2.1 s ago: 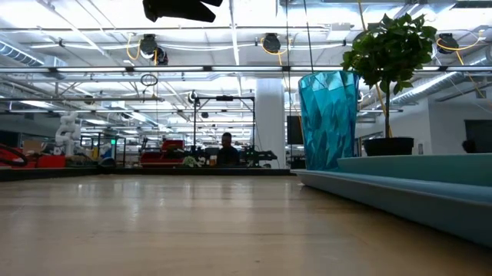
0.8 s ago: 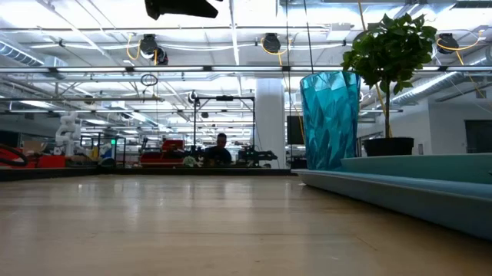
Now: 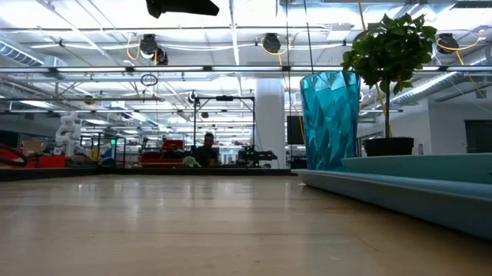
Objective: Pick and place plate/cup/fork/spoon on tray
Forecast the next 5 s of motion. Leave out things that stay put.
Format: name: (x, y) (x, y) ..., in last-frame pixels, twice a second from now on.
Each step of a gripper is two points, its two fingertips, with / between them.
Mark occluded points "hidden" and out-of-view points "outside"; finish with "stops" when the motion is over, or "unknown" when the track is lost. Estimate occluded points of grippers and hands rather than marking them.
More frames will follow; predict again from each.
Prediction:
metal spoon with teal handle: hidden hidden hidden hidden hidden hidden hidden hidden (44, 182) (150, 117) (201, 115)
robot's left gripper: (219, 11)/outside (219, 11)/outside (219, 11)/outside (219, 11)/outside outside (85, 65)/(38, 55) outside outside (10, 199)/(3, 201) (172, 109)/(171, 110) (210, 129)/(210, 129)
robot's right gripper: outside outside outside outside outside outside outside outside outside (383, 28)/(381, 31) (254, 6)/(253, 17)

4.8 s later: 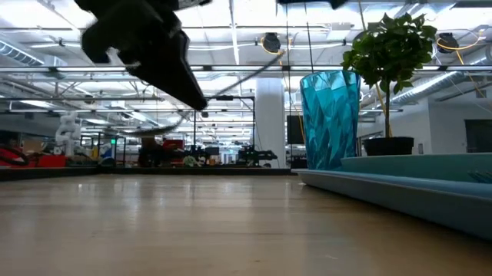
metal spoon with teal handle: (201, 103) (199, 138) (202, 149) (205, 147) (213, 146) (218, 143) (227, 135) (233, 123) (236, 110) (240, 100) (243, 90)
robot's left gripper: (205, 108)/(205, 108) (204, 156)/(204, 156) (209, 152)/(209, 152) (213, 150)/(213, 151) (223, 136)/(223, 140) (232, 124)/(231, 127) (225, 134)/(223, 135) (237, 136)/(235, 136) (243, 140)/(242, 140) (250, 134)/(249, 134) (263, 126)/(263, 124)
robot's right gripper: outside/(280, 3) (242, 103)/(242, 101) (258, 132)/(255, 129) (261, 133)/(260, 132) (263, 131)/(263, 130) (274, 131)/(274, 131) (279, 114)/(279, 114) (284, 103)/(284, 103) (287, 88)/(287, 88) (296, 73)/(296, 73) (299, 70)/(299, 70)

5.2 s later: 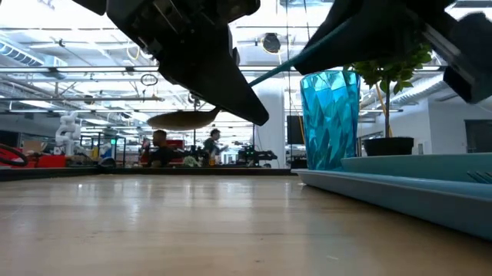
metal spoon with teal handle: (244, 87) (244, 94) (243, 101) (240, 96) (242, 112) (241, 160) (221, 189) (221, 189) (222, 188) (221, 187) (220, 181)
robot's left gripper: (267, 121)/(266, 120) (267, 124)/(267, 124) (258, 128)/(258, 128) (256, 121)/(256, 121) (258, 119)/(258, 120) (265, 98)/(267, 100) (230, 134)/(231, 138) (208, 178)/(203, 187) (210, 189)/(209, 190) stops
robot's right gripper: (300, 70)/(300, 70) (299, 76)/(296, 72) (261, 91)/(264, 91) (266, 94)/(268, 95) (266, 95)/(267, 95) (271, 99)/(271, 99) (291, 106)/(291, 106) (299, 113)/(299, 113) (305, 112)/(305, 112) (304, 111)/(303, 111) (286, 104)/(286, 104)

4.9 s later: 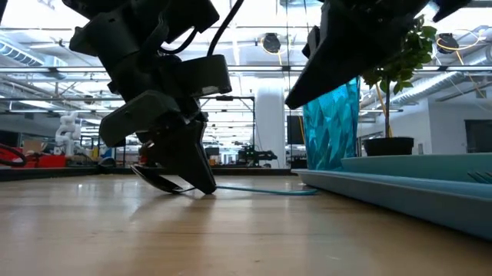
metal spoon with teal handle: (221, 187) (216, 139) (224, 133) (229, 127) (233, 122) (238, 129) (243, 127) (245, 90) (248, 53) (248, 26) (244, 18)
robot's left gripper: (211, 196)/(211, 196) (211, 145)/(210, 146) (221, 137)/(220, 137) (227, 130)/(226, 131) (230, 127)/(230, 127) (236, 120)/(234, 121) (238, 98)/(236, 97) (246, 82)/(244, 81) (255, 58)/(256, 60) (256, 25)/(259, 32) (245, 27)/(247, 37)
robot's right gripper: (290, 105)/(290, 105) (270, 100)/(270, 101) (269, 128)/(270, 130) (264, 124)/(265, 127) (267, 128)/(267, 129) (268, 129)/(268, 129) (278, 137)/(278, 137) (288, 110)/(288, 110) (290, 64)/(290, 64) (273, 32)/(273, 32) (263, 15)/(263, 15)

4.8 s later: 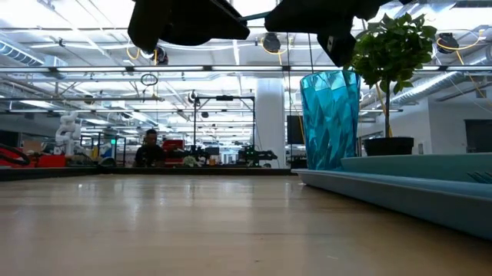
metal spoon with teal handle: (245, 18) (243, 18) (245, 34) (246, 36) (248, 31) (254, 42) (260, 52) (264, 59) (267, 65) (267, 69) (267, 70)
robot's left gripper: (247, 28)/(249, 37) (246, 26)/(248, 35) (251, 40)/(253, 48) (255, 41)/(255, 44) (255, 41)/(255, 41) (260, 54)/(260, 55) (269, 69)/(269, 69) (276, 77)/(276, 77) (273, 83)/(273, 84) stops
robot's right gripper: (266, 23)/(266, 23) (263, 15)/(263, 15) (266, 30)/(266, 31) (265, 28)/(266, 30) (263, 19)/(264, 25) (265, 14)/(268, 30) outside (302, 28)/(296, 32) (288, 52)/(284, 50) (293, 64)/(290, 61) (298, 70)/(291, 63)

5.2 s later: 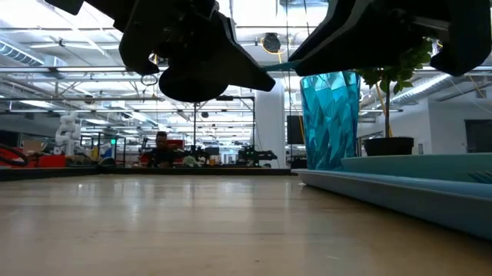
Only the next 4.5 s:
metal spoon with teal handle: (267, 69) (268, 69) (268, 70) (263, 71) (269, 62) (258, 46) (251, 50) (250, 50) stops
robot's left gripper: (274, 86)/(274, 86) (276, 86)/(276, 86) (276, 86)/(276, 87) (271, 64)/(272, 70) (271, 42)/(273, 50) (260, 50)/(262, 60) (255, 52)/(255, 55) (251, 54)/(253, 65) (249, 58)/(249, 62) (252, 63)/(252, 64)
robot's right gripper: (297, 71)/(292, 66) (299, 76)/(295, 72) (294, 73)/(294, 73) (287, 74)/(287, 74) (303, 59)/(303, 59) (279, 39)/(279, 39) (274, 48)/(274, 48) (272, 40)/(272, 40) (272, 39)/(272, 39) (271, 34)/(272, 42)

